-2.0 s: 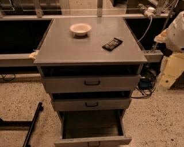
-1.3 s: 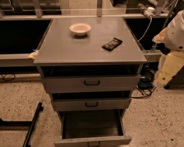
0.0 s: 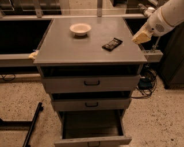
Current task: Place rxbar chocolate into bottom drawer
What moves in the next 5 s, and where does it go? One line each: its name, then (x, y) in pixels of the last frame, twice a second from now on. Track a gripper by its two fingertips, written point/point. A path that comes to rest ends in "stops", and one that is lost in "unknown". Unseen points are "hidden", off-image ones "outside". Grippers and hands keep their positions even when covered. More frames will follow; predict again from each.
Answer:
robot gripper with tan fingers: (135, 43)/(132, 39) (133, 43)/(130, 40) (126, 45)/(124, 41) (116, 46)/(114, 42) (107, 48)/(105, 44) (104, 51)/(108, 44) (106, 49)/(107, 42) (110, 47)/(109, 42) (111, 46)/(110, 42) (110, 48)/(109, 42) (106, 50)/(108, 42)

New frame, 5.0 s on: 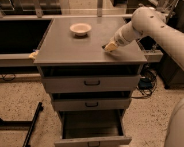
black rxbar chocolate bar: (112, 44) (112, 44) (112, 44) (113, 44) (113, 43) (114, 43) (114, 41) (121, 48) (127, 54) (134, 65) (131, 80)
robot gripper with tan fingers: (106, 50)/(108, 42) (107, 51)/(109, 42) (107, 51)/(109, 42) (108, 50)/(110, 43) (110, 48)/(110, 45) (111, 46)/(110, 44) (112, 39)/(112, 37) (122, 43)/(121, 41) (131, 47)/(130, 44) (138, 59)/(137, 56) (136, 74)/(135, 71)

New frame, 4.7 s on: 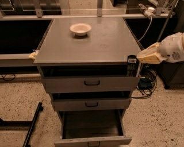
black rxbar chocolate bar: (134, 66) (130, 87) (124, 105) (119, 116) (118, 118) (116, 119) (113, 121) (109, 123) (104, 124) (100, 123) (97, 123)
robot gripper with tan fingers: (138, 59)/(137, 56) (134, 82)/(134, 79) (128, 101)/(127, 99) (122, 114)/(122, 111) (121, 116)/(121, 113) (119, 118)/(119, 116) (115, 120)/(115, 118) (111, 122)/(111, 120) (106, 123)/(106, 121) (101, 123)/(101, 120) (99, 121)/(99, 119)

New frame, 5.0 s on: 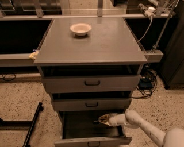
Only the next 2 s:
black rxbar chocolate bar: (97, 123) (97, 123) (100, 126) (102, 130) (103, 131)
robot gripper with tan fingers: (99, 121)/(99, 119) (99, 121)/(99, 119) (99, 123)/(99, 117) (99, 128)/(99, 114) (101, 134)/(101, 111)

